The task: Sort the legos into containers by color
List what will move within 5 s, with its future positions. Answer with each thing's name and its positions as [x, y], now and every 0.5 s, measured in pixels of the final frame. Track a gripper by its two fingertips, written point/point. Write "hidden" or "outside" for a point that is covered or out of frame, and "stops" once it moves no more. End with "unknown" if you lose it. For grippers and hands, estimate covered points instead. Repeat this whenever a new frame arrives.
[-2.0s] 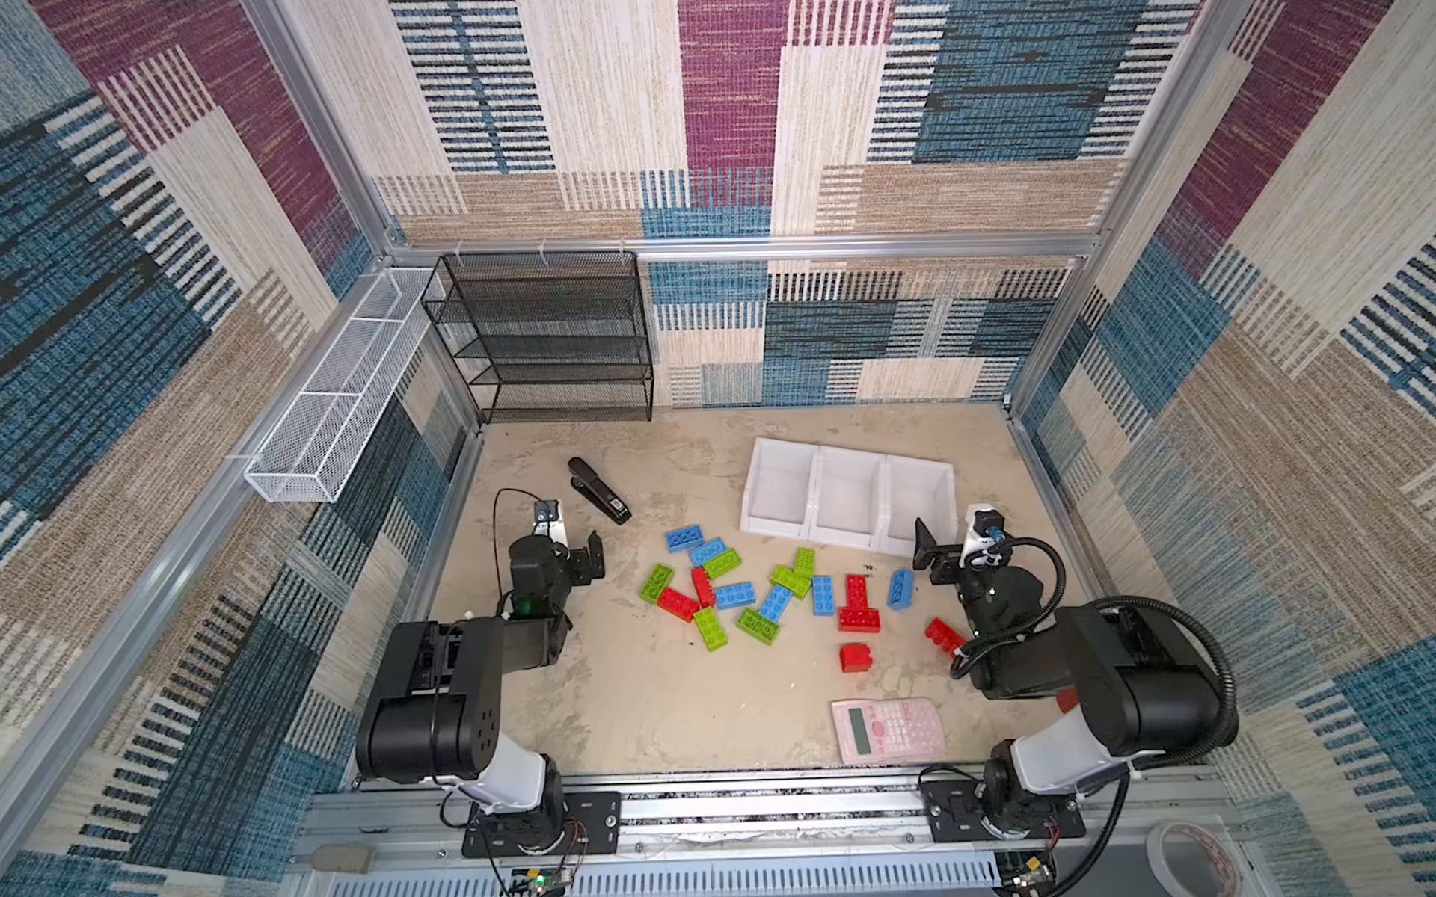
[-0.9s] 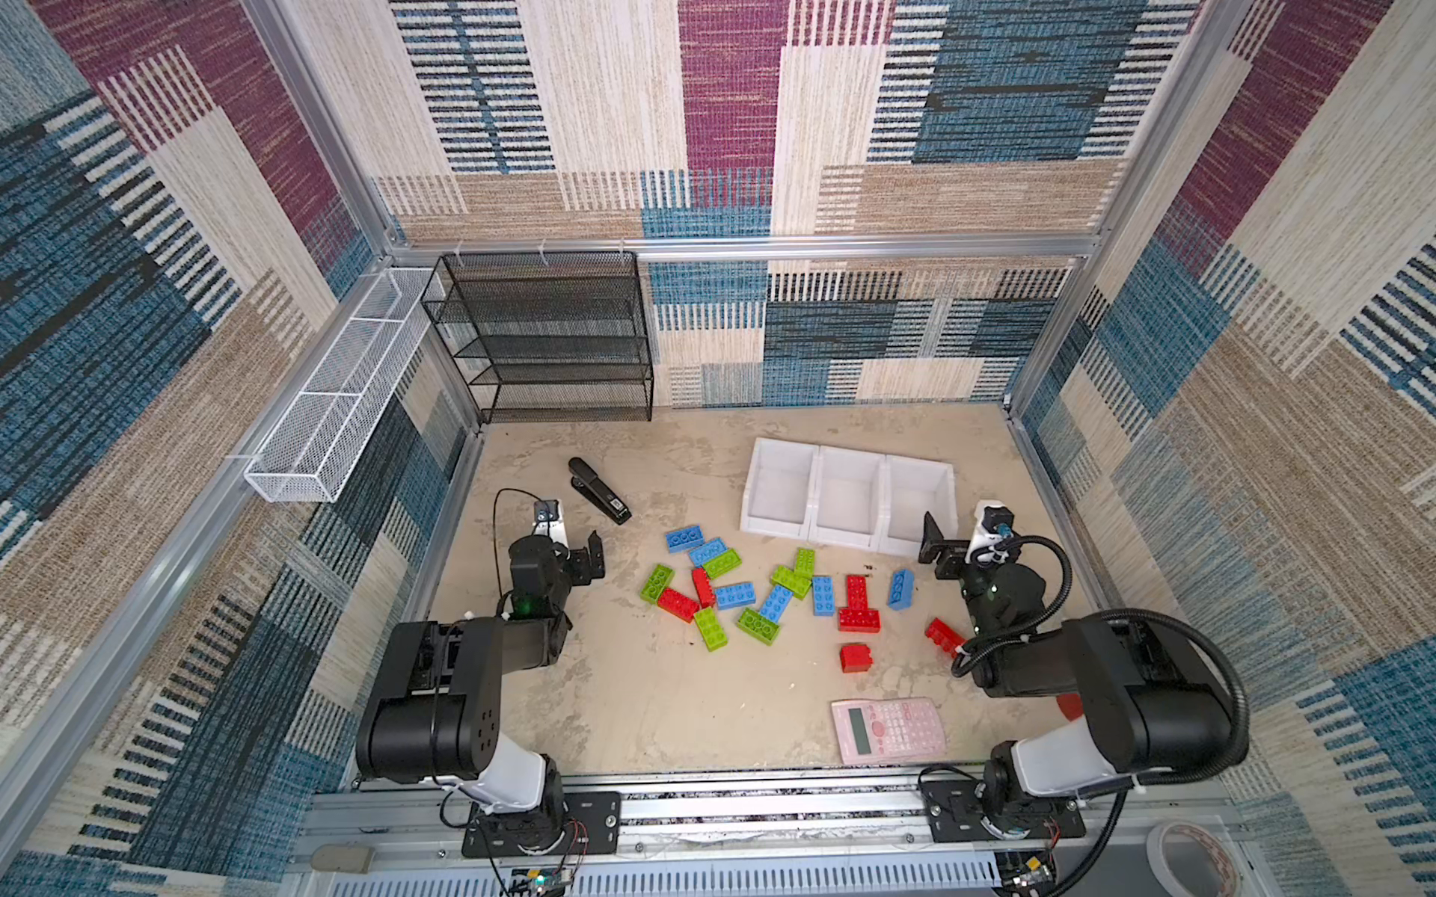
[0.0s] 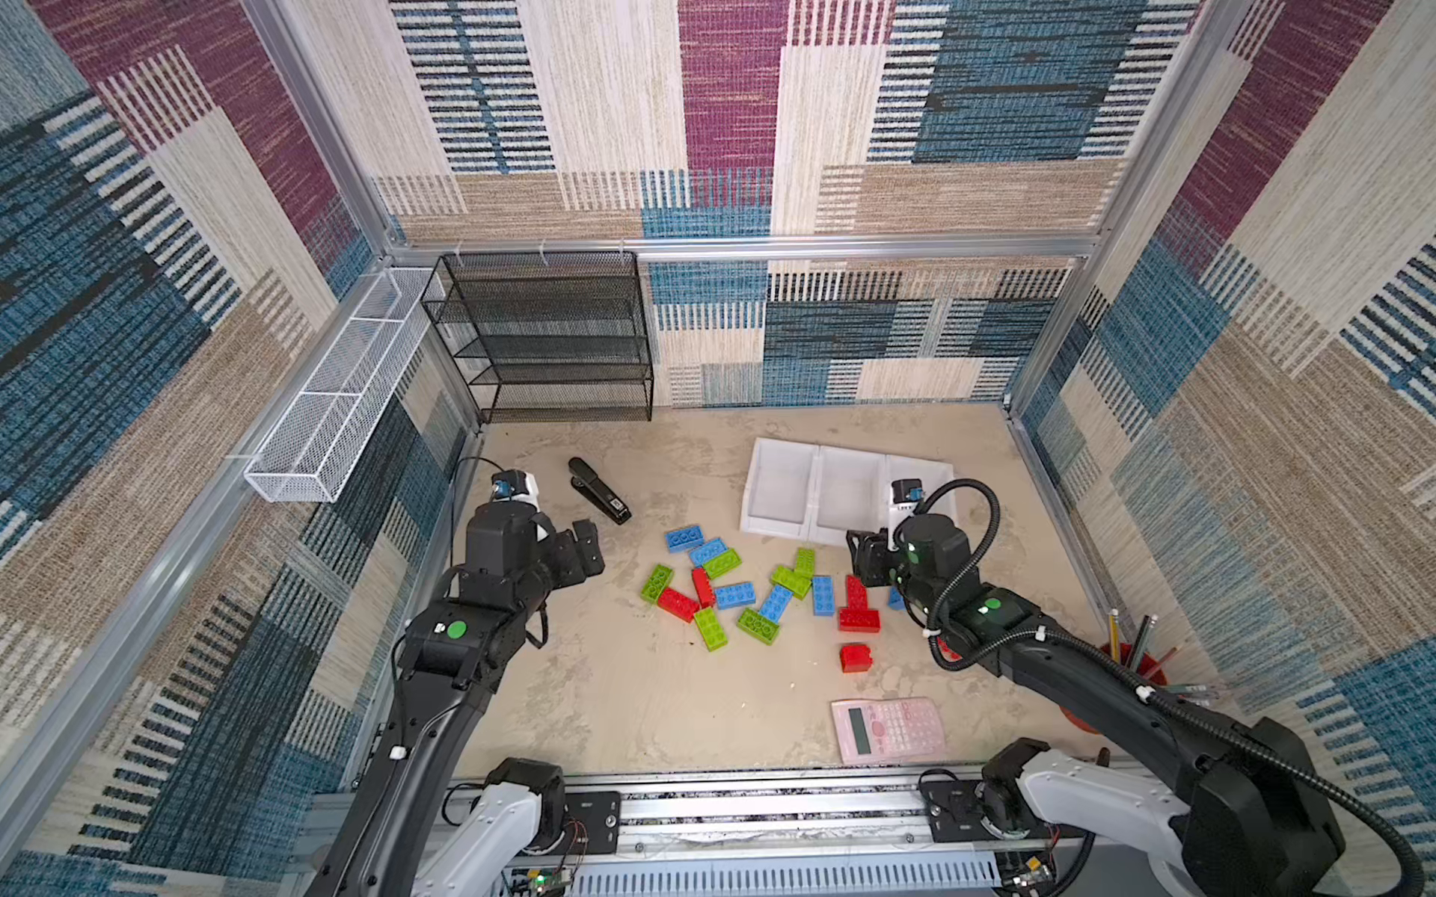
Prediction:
blue lego brick: [823, 594] [823, 594] hidden hidden [805, 536] [791, 502] stops
left gripper: [590, 523]/[604, 567] [608, 570]/[613, 619] [616, 573]/[620, 625] [617, 574]/[622, 626] [626, 549]/[629, 602] [634, 541]/[636, 592] [642, 543]/[644, 590] [664, 518]/[664, 563] [678, 498]/[682, 536] [705, 487]/[711, 520] [708, 503]/[717, 531]
right gripper: [848, 531]/[857, 579] [821, 561]/[823, 599] [816, 579]/[818, 616] [818, 579]/[820, 615] [806, 543]/[812, 579] [790, 496]/[797, 529] [772, 473]/[781, 505] [788, 484]/[799, 520] [826, 525]/[841, 570] stops

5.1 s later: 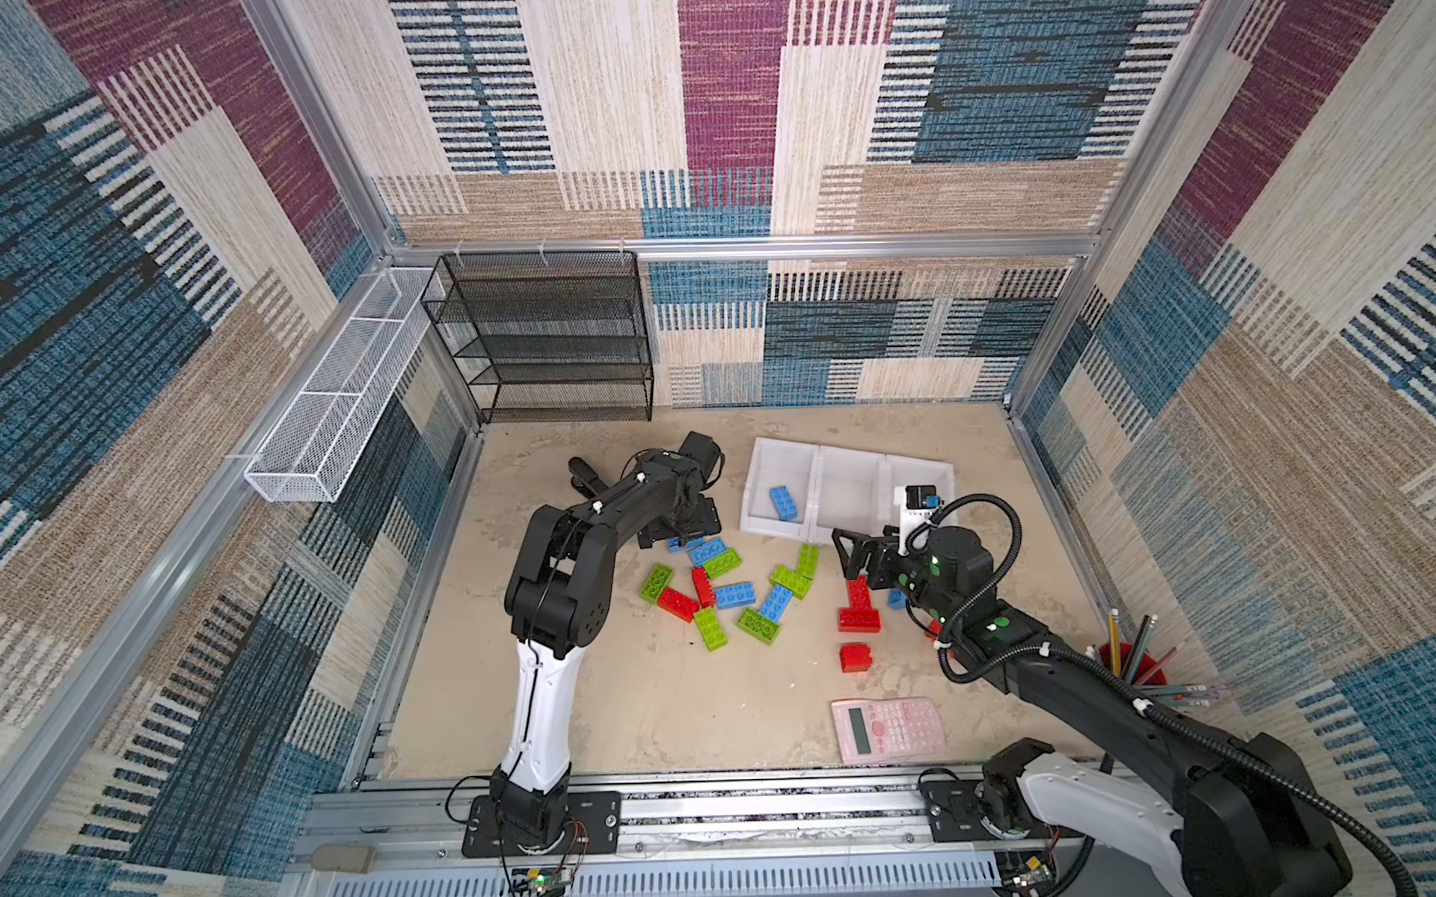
blue lego brick: [684, 538] [680, 539] hidden hidden hidden [774, 497] stops
left gripper: [709, 507]/[718, 534] [680, 528]/[685, 546] [722, 492]/[725, 512] [774, 468]/[772, 489] [797, 463]/[793, 492] [813, 443]/[808, 484] [804, 442]/[797, 486] [757, 479]/[751, 528] [716, 536]/[708, 589] [712, 565]/[701, 619] [716, 565]/[702, 619]
right gripper: [832, 529]/[848, 576] [830, 531]/[846, 579] [830, 531]/[846, 579] [830, 531]/[846, 579] [830, 531]/[846, 578] [832, 528]/[848, 575] [843, 535]/[857, 580] [862, 555]/[869, 596] [869, 571]/[871, 609] stops

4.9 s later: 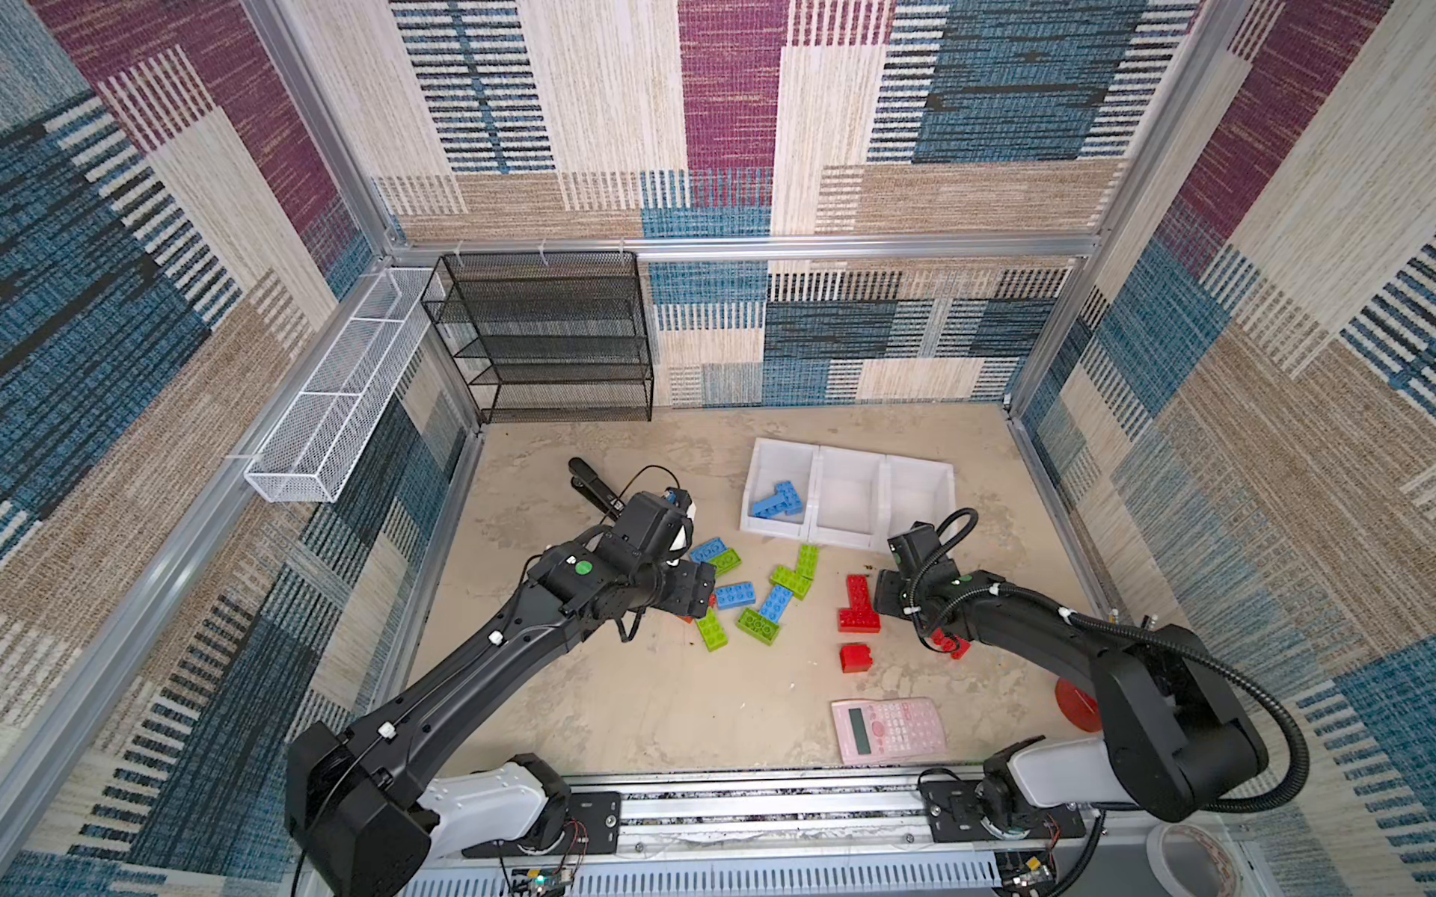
blue lego brick: hidden hidden [886, 545] [839, 498] [796, 476] [773, 490] stops
left gripper: [716, 565]/[702, 619] [716, 565]/[702, 619] [716, 565]/[702, 619] [718, 564]/[707, 613] [715, 559]/[706, 606] [715, 560]/[704, 607] [722, 560]/[714, 606] [729, 569]/[727, 609] stops
right gripper: [880, 574]/[877, 610] [880, 570]/[877, 605] [877, 543]/[875, 579] [841, 495]/[839, 531] [799, 466]/[800, 501] [783, 465]/[791, 498] [796, 483]/[810, 515] [814, 508]/[830, 547] [832, 534]/[850, 579] stops

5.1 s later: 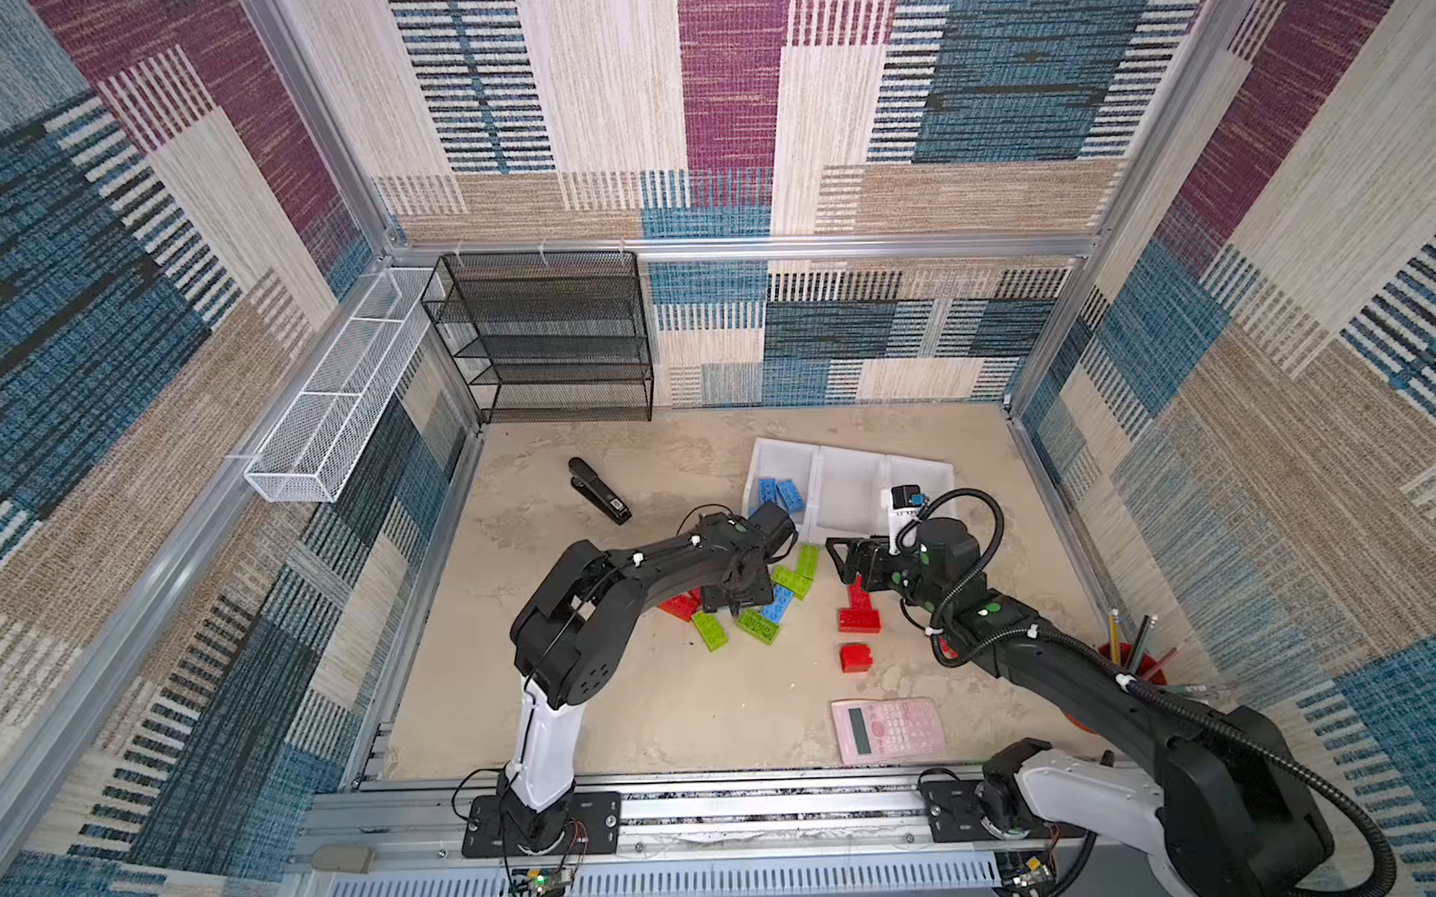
left gripper: [731, 590]/[736, 612] [733, 575]/[737, 598] [754, 525]/[754, 548] [777, 477]/[775, 499] [795, 455]/[792, 482] [796, 448]/[791, 490] [744, 476]/[738, 527] [677, 533]/[672, 589] [657, 561]/[651, 618] stops
right gripper: [826, 540]/[846, 583] [828, 536]/[846, 581] [828, 537]/[846, 582] [827, 543]/[846, 585] [826, 543]/[846, 586] [817, 554]/[836, 595] [787, 579]/[807, 615] [766, 597]/[786, 627] [760, 593]/[770, 622] [754, 582]/[755, 615] [760, 583]/[760, 617]

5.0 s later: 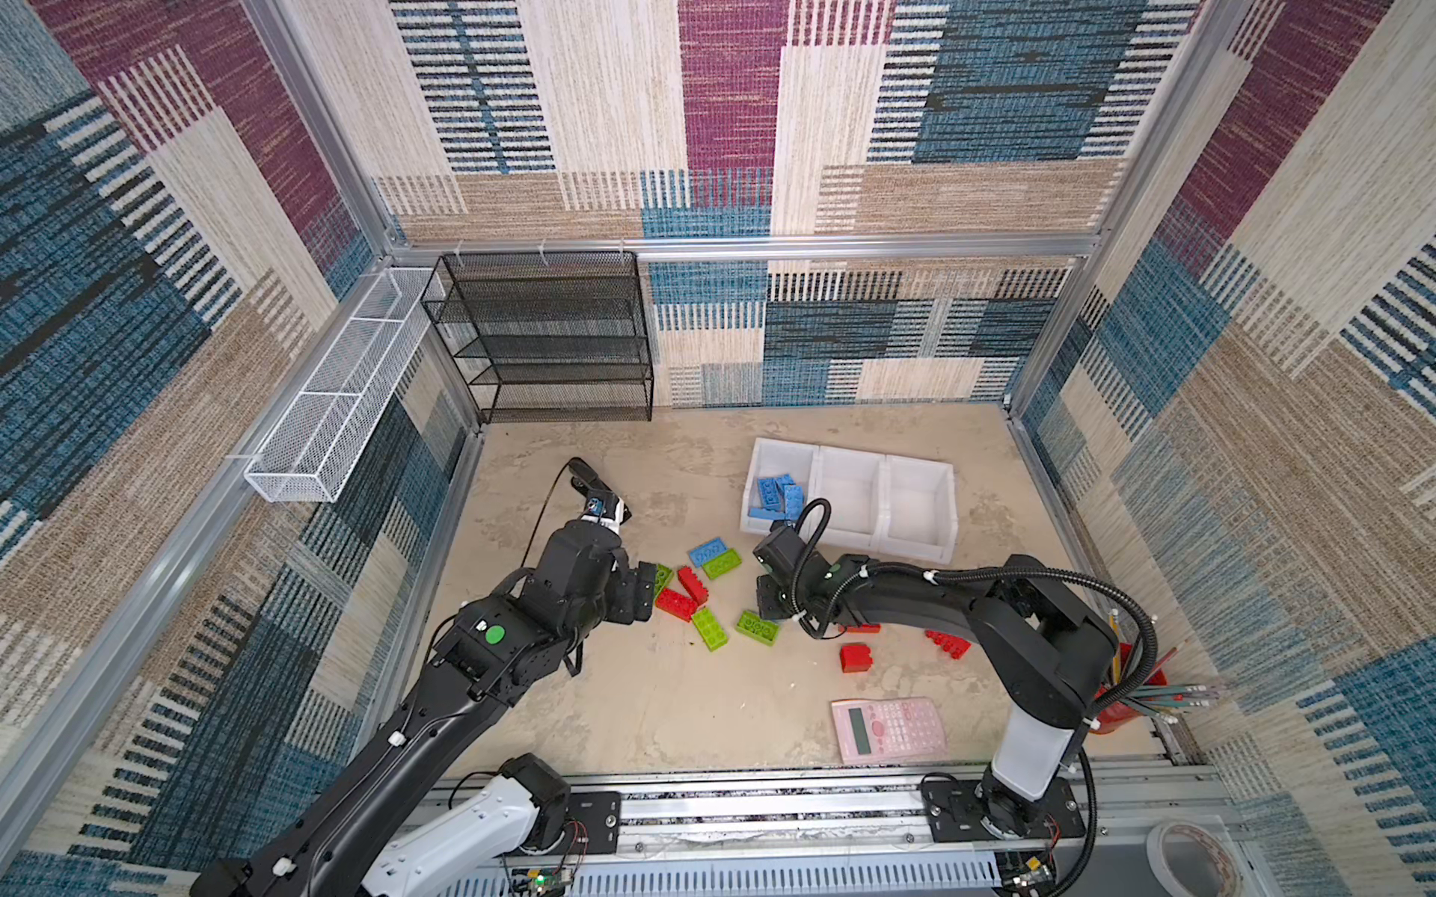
left gripper: [653, 563]/[648, 621] [662, 563]/[651, 619] [667, 561]/[656, 614] [669, 557]/[657, 608] [674, 548]/[665, 597] [688, 529]/[683, 576] [694, 526]/[695, 566] [697, 528]/[705, 558] [700, 531]/[713, 554] stops
right gripper: [761, 583]/[761, 617] [758, 547]/[761, 583] [784, 499]/[788, 534] [790, 464]/[797, 498] [784, 459]/[795, 492] [793, 475]/[808, 510] [801, 504]/[820, 543] [810, 537]/[833, 579] [817, 563]/[844, 608] stops

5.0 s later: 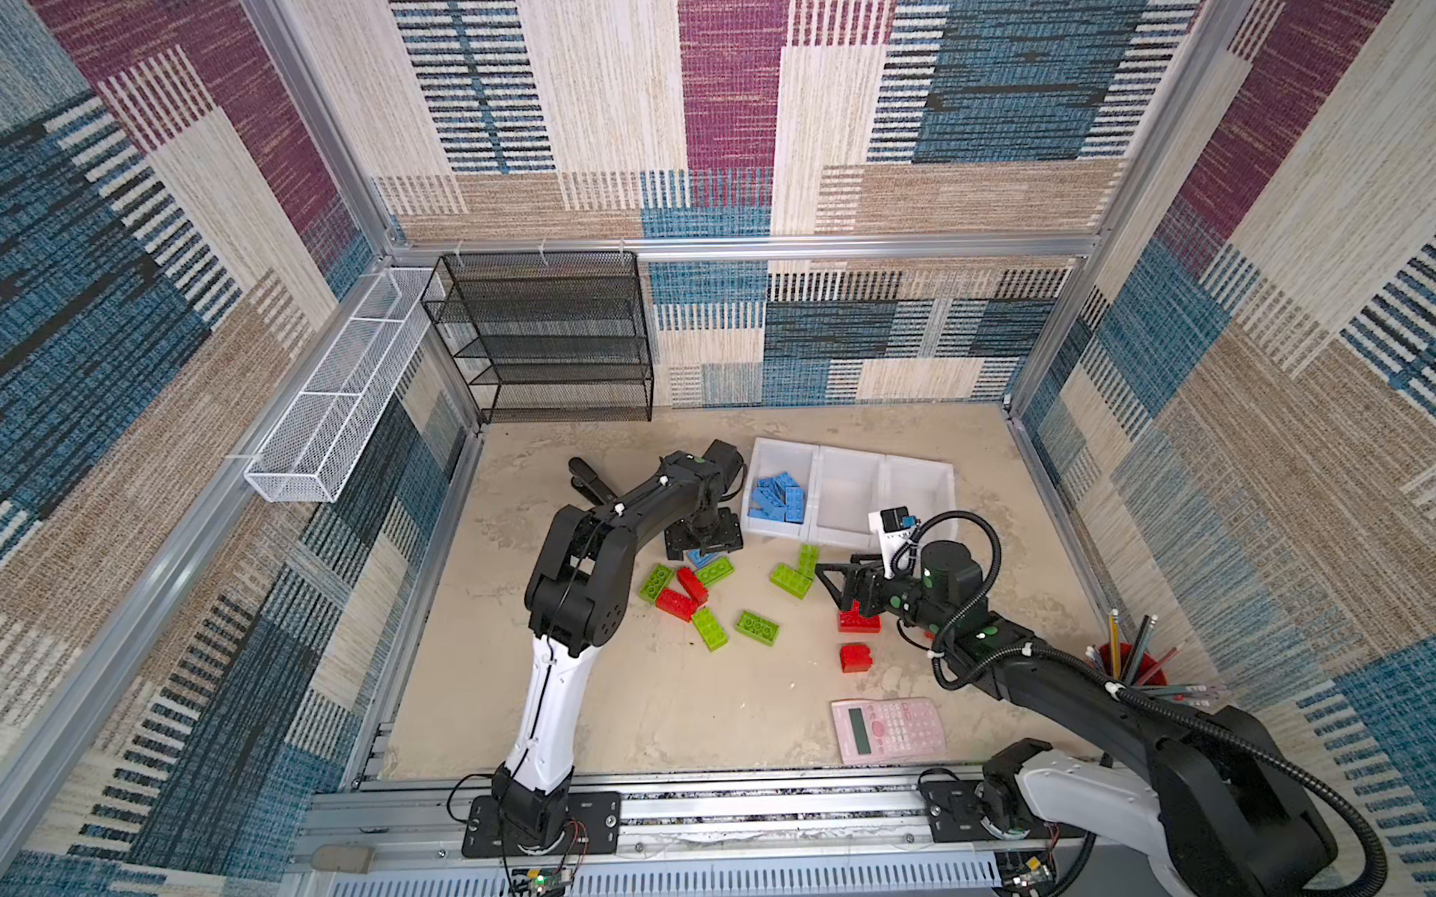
blue lego brick: [705, 554] [707, 556] [711, 558] [718, 558] [718, 558] [716, 556] [717, 549] [725, 519] [759, 481] [780, 476] [778, 478]
left gripper: [698, 540]/[711, 563] [700, 543]/[714, 561] [702, 551]/[724, 561] [707, 552]/[729, 561] [707, 552]/[729, 558] [707, 549]/[727, 554] [708, 543]/[728, 550] [716, 515]/[736, 522] [751, 478]/[771, 485] [776, 465]/[795, 472] [792, 436]/[803, 461]

